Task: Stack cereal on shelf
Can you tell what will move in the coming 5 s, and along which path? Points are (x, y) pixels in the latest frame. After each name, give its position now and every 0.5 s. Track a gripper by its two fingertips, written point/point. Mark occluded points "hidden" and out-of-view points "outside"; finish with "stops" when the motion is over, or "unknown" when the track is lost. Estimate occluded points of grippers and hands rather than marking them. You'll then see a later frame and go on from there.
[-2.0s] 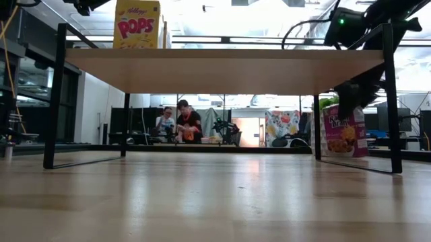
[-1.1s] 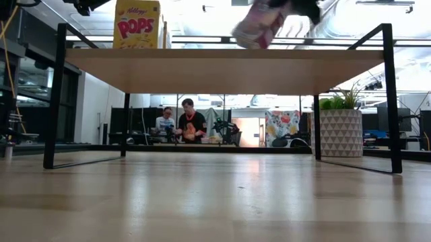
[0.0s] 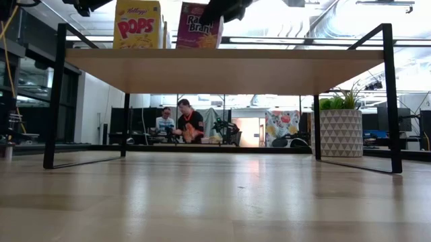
purple Raisin Bran cereal box: (199, 32) (202, 44) (203, 45) (203, 46) (203, 46) (202, 45) (198, 45) (194, 46) stops
robot's right gripper: (204, 24)/(206, 29) (204, 28)/(206, 35) (190, 8)/(193, 17) outside (239, 56)/(239, 57) (228, 53)/(228, 53) (219, 45)/(219, 45) (217, 42)/(217, 42) (251, 4)/(251, 4) outside outside

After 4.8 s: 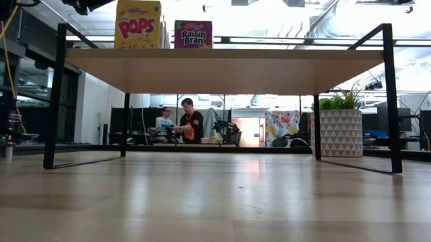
robot's right gripper: outside/(407, 2) outside outside outside outside outside outside outside outside outside outside

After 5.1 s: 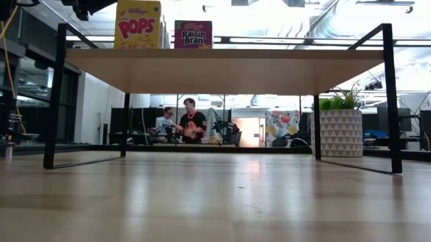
purple Raisin Bran cereal box: hidden hidden hidden hidden hidden hidden (207, 23) (206, 23) (205, 24) (204, 24) (198, 25)
robot's right gripper: outside outside outside outside outside/(217, 4) (215, 1)/(215, 7) (211, 10)/(210, 15) stops

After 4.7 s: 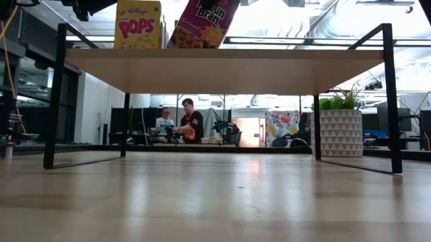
purple Raisin Bran cereal box: (204, 24) (195, 26) (190, 28) stops
robot's right gripper: (209, 10)/(208, 16) (209, 9)/(209, 17) (201, 6)/(201, 12) outside outside outside (290, 35)/(287, 37) (236, 15)/(236, 15) (215, 30)/(215, 30) (211, 23)/(211, 23) (211, 28)/(211, 28)

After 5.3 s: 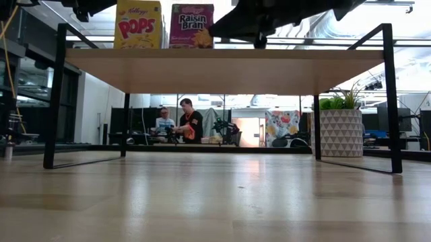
robot's right gripper: (211, 32)/(211, 32) (214, 40)/(214, 40) (223, 60)/(223, 60) (218, 51)/(218, 51) (218, 52)/(218, 52) (259, 42)/(259, 42) outside outside (274, 4)/(276, 21) outside/(412, 7) outside

